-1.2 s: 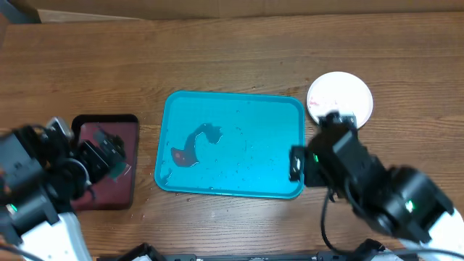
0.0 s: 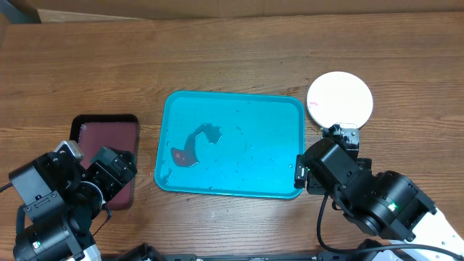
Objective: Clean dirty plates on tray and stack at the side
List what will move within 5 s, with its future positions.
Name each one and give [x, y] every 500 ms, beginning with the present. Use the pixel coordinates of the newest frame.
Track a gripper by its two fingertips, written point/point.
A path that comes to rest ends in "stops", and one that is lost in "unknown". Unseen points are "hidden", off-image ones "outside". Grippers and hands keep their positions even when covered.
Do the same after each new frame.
robot's right gripper: [302, 164]/[346, 166] [306, 147]/[347, 153] [328, 140]/[360, 142] [333, 148]/[365, 142] [334, 147]/[369, 143] [340, 146]/[377, 146] [340, 147]/[377, 146] [340, 147]/[377, 146] [341, 147]/[381, 145] stops

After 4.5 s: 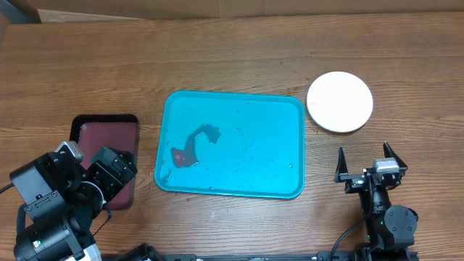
robot's left gripper: [105, 184]/[130, 155] [105, 184]/[130, 155] [106, 191]/[132, 161] [127, 153]/[164, 147] [145, 146]/[181, 148] [136, 151]/[172, 150] [133, 153]/[170, 152] stops

